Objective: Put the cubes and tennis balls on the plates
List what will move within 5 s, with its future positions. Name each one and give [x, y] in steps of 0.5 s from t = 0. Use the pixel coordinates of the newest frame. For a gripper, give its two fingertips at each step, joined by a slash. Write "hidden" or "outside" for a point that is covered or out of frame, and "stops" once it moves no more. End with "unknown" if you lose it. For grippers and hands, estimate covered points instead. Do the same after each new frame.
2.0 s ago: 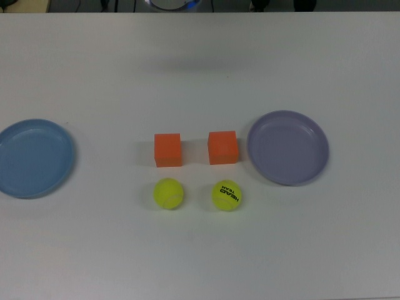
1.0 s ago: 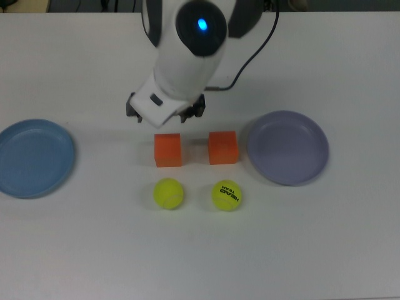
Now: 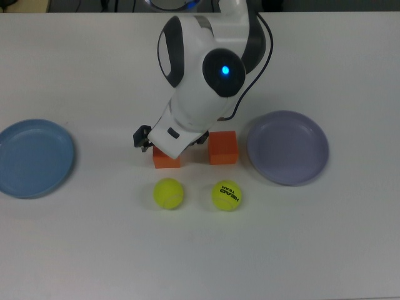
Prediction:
orange cube: [167, 152] [167, 152] [167, 152] [168, 152] [151, 157] [64, 146] [42, 148] [35, 131] stops
gripper: [143, 148]/[180, 147] [141, 143]/[178, 140] [148, 145]/[182, 141] [150, 145]/[178, 141] [138, 146]/[163, 145] [54, 129]/[80, 134] [19, 128]/[56, 139] [78, 107]/[121, 116] [187, 113]/[225, 114] [199, 150]/[232, 148] [202, 151]/[234, 150]

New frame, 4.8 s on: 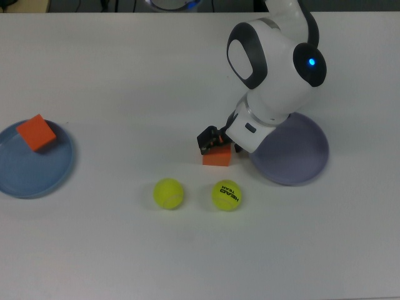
orange cube: [36, 133] [36, 133] [36, 133] [36, 133] [30, 132] [24, 132] stops
orange cube: [217, 149] [218, 149] [182, 154] [80, 158] [38, 167] [21, 174] stops
yellow tennis ball: [169, 194] [169, 194] [169, 194] [169, 194] [169, 194] [169, 194] [169, 194] [169, 194] [169, 194] [189, 182] [243, 142]
gripper: [201, 151]/[234, 150] [204, 151]/[228, 150] [181, 153]/[206, 155] [55, 150]/[82, 161] [26, 146]/[56, 160] [51, 148]/[91, 165] [147, 162]/[187, 169] [161, 187]/[199, 190] [150, 194]/[184, 196] [161, 193]/[190, 196] [230, 135]/[255, 135]

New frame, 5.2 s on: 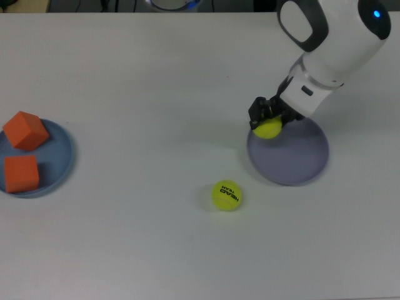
yellow tennis ball: [267, 124] [278, 133] [312, 150] stops
yellow tennis ball: [227, 196] [227, 196] [227, 196] [224, 196] [226, 187] [243, 164] [264, 137] [267, 139] [269, 137] stops
gripper: [250, 127]/[274, 127] [259, 123]/[291, 121] [234, 167]/[271, 168] [206, 189]/[241, 190] [203, 197]/[227, 197] [227, 157]/[254, 157] [248, 136]/[271, 134] [255, 131]/[288, 130] [202, 82]/[248, 86] [93, 19]/[146, 28] [53, 0]/[104, 14]

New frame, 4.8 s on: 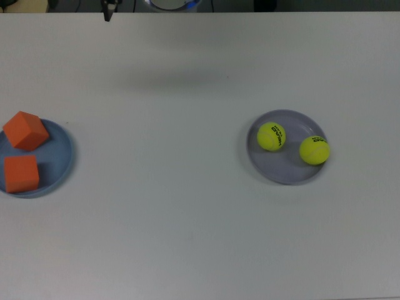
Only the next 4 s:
gripper: [55, 5]/[105, 18] outside/[101, 8] outside outside outside outside outside outside outside

